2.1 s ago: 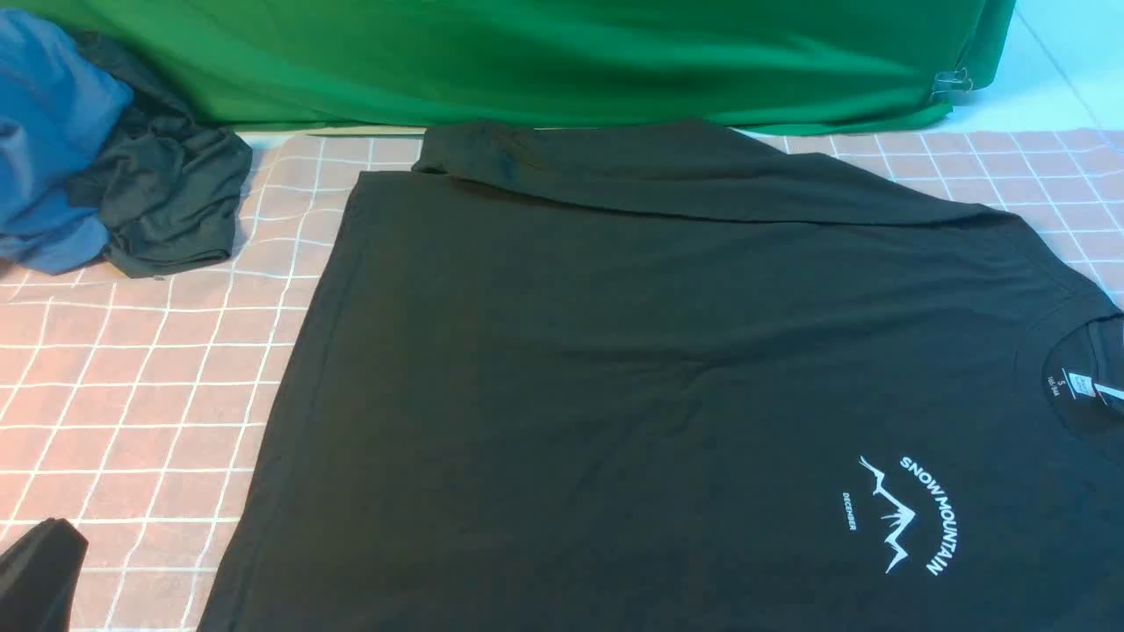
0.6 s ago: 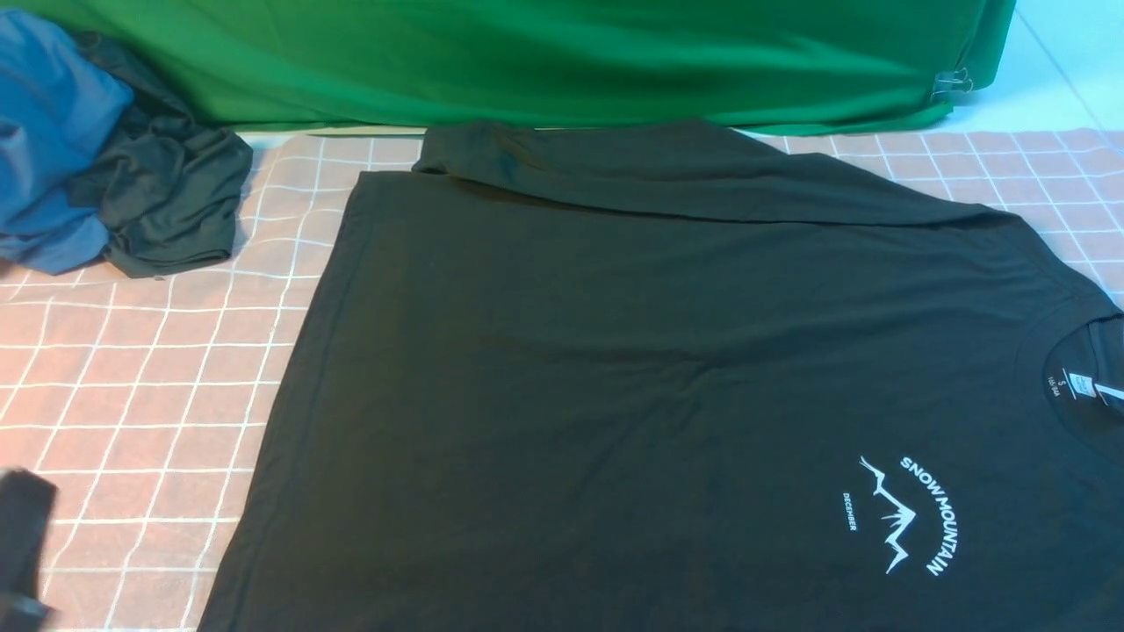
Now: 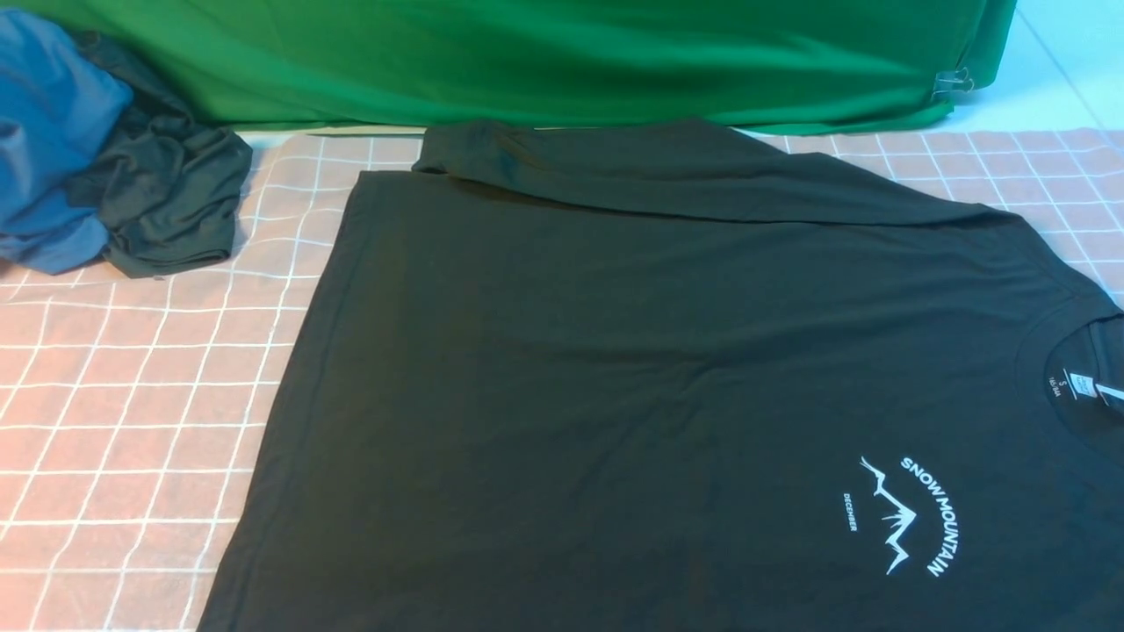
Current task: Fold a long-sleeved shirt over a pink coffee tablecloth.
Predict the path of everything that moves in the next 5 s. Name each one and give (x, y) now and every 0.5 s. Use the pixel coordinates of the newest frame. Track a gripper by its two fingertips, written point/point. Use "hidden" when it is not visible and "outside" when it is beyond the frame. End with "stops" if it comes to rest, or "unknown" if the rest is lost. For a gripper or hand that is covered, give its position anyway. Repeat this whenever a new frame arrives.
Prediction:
robot's left gripper: outside outside outside outside outside outside (265, 466)/(274, 467) (312, 380)/(319, 381) (300, 315)/(307, 316) (327, 274)/(336, 276) (278, 296)/(326, 295)
robot's right gripper: outside outside (1050, 354)/(1056, 354) (1056, 326)/(1064, 326) (1055, 326)/(1064, 326) (1054, 326)/(1065, 325) (1057, 316)/(1068, 315) (1057, 315)/(1069, 314) (1056, 314)/(1070, 313) (1055, 314)/(1071, 313) (1044, 376)/(1059, 374)

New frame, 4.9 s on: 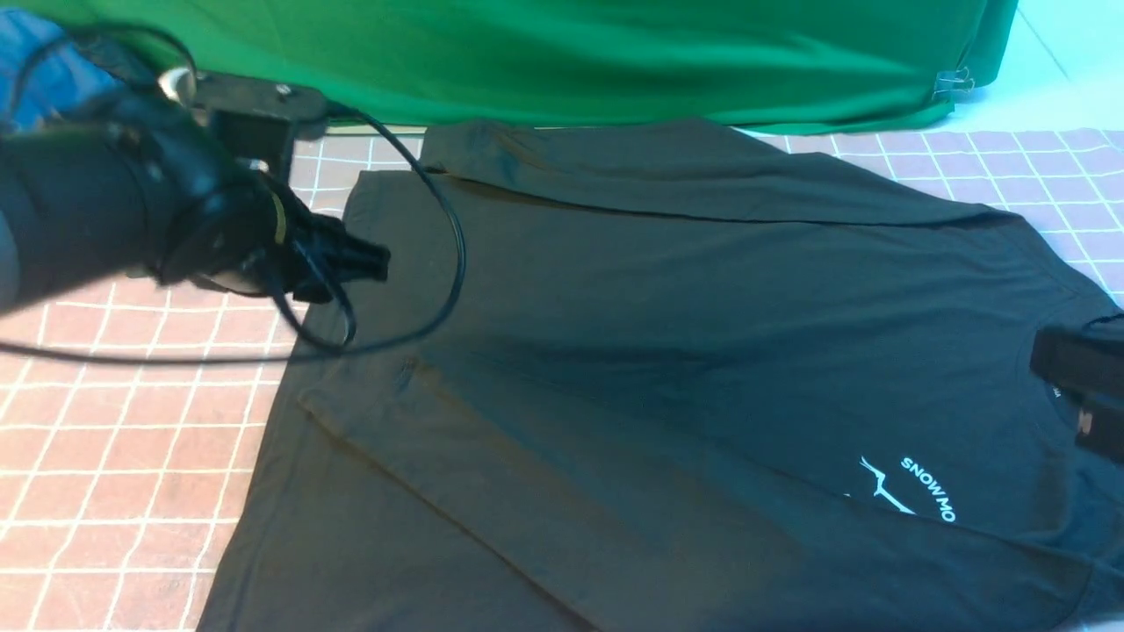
robot's left gripper: (272, 259)/(321, 268) (447, 366)/(449, 365) (392, 134)/(401, 130) (425, 169)/(467, 141) (440, 160)/(471, 136) (445, 105)/(448, 104) (419, 136)/(423, 135) (395, 175)/(399, 174) (390, 217)/(442, 204) (415, 205)/(435, 200) (416, 177)/(419, 176)
robot's right gripper: (1048, 341)/(1065, 339) (1043, 467)/(1049, 465) (1028, 443)/(1034, 441) (1026, 435)/(1031, 433) (1022, 419)/(1028, 418) stops

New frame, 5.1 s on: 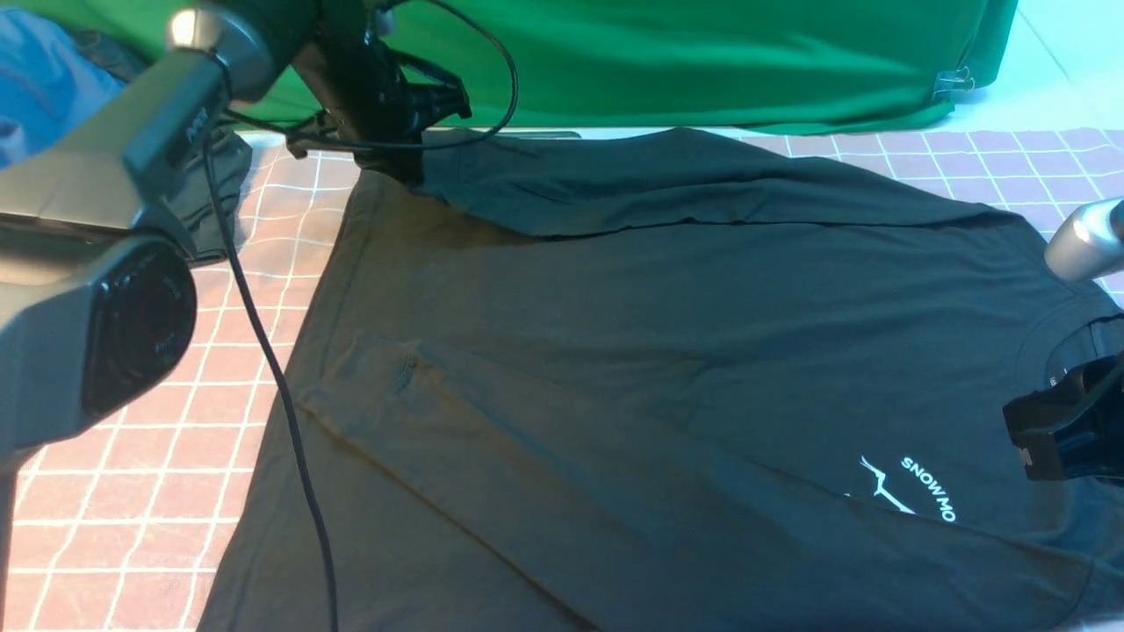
robot's left gripper: (414, 171)/(417, 171) (408, 179)/(411, 178) (359, 284)/(363, 284) (355, 316)/(359, 315) (326, 359)/(332, 358) (301, 325)/(355, 318) (444, 293)/(445, 293) (440, 339)/(442, 339) (440, 338)/(442, 338) (440, 338)/(442, 338) (433, 253)/(435, 252)
robot's right gripper: (1018, 417)/(1029, 414) (1017, 414)/(1028, 411) (1009, 370)/(1020, 367) (1013, 369)/(1027, 364) (1063, 332)/(1078, 327) outside (1024, 276)/(1067, 287) (951, 260)/(1002, 281) (992, 229)/(998, 231) (1010, 226)/(1022, 228) (1098, 165)/(1111, 165)

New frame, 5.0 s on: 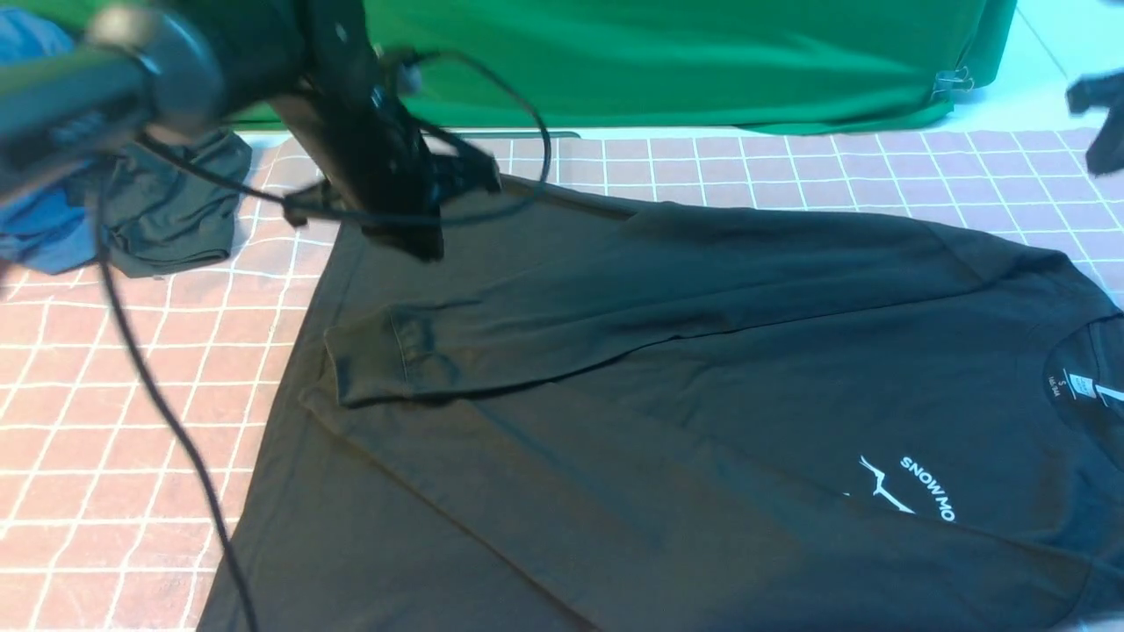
black long-sleeved shirt: (676, 423) (676, 423) (676, 423) (676, 423) (676, 423) (675, 424) (671, 427) (669, 428) (669, 428) (673, 413) (677, 384)
robot's left gripper: (433, 253)/(435, 252) (392, 320)/(394, 320) (311, 428)/(313, 427) outside/(210, 630) outside/(235, 630) outside (174, 619)/(182, 617) (181, 599)/(189, 596) (183, 596)/(191, 594) (180, 567)/(188, 565) (226, 419)/(234, 416)
robot's right gripper: (1098, 165)/(1111, 165) (945, 209)/(949, 209) (987, 199)/(991, 199) outside outside outside outside (1056, 623)/outside (1065, 626)/(1083, 630) outside (1121, 492)/outside

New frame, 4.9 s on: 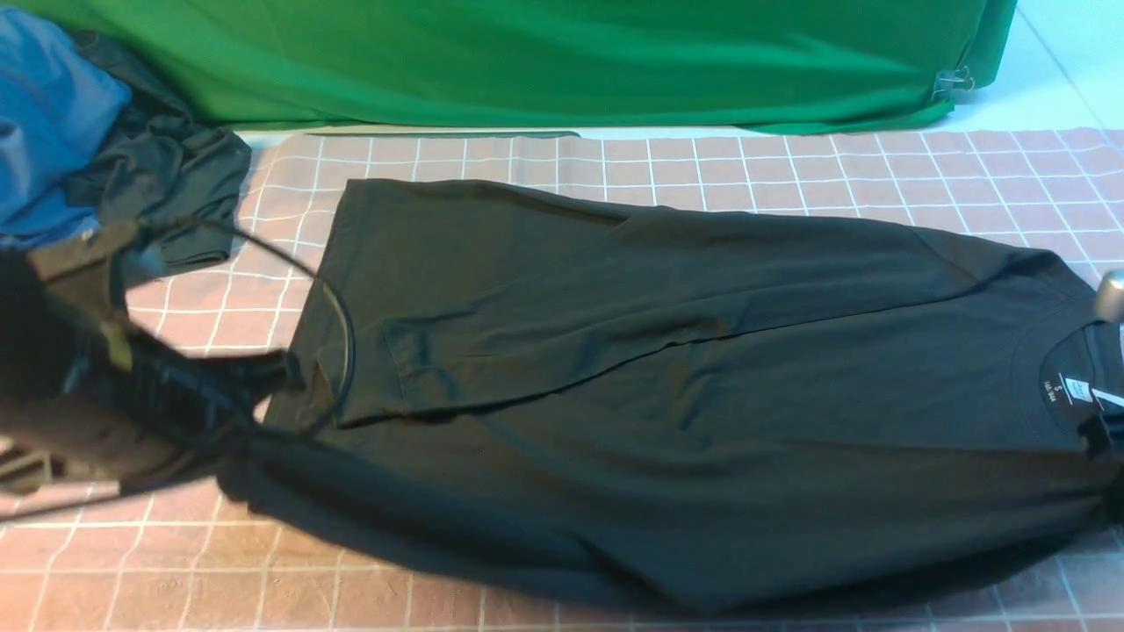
black long-sleeved shirt: (676, 397) (682, 343) (685, 334) stops
robot's left gripper: (218, 457)/(226, 454) (240, 308)/(247, 305) (304, 249)/(310, 246) (305, 266)/(311, 264) (305, 278)/(311, 275) (305, 279)/(311, 276) (308, 260)/(314, 258) (308, 260)/(314, 258) (308, 261)/(314, 258) (307, 261)/(314, 259) (318, 249)/(324, 246)
robot's right gripper: (1122, 512)/outside (1097, 414)/(1107, 414) (1054, 353)/(1063, 354) (977, 342)/(1044, 335) (816, 392)/(865, 360) (804, 377)/(824, 364) (834, 341)/(838, 338) (787, 372)/(820, 350) (789, 408)/(823, 387) (794, 375)/(798, 373) (832, 315)/(836, 313)

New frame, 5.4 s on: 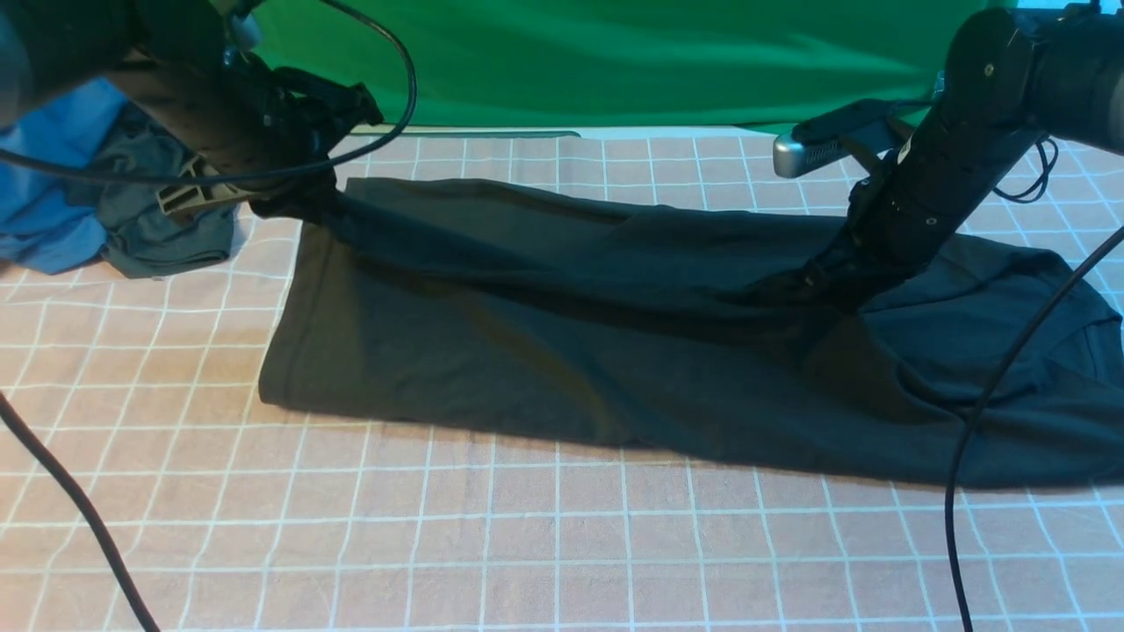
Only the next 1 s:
robot's right gripper: (840, 297)/(845, 295) (828, 337)/(870, 317) (853, 275)/(860, 272)

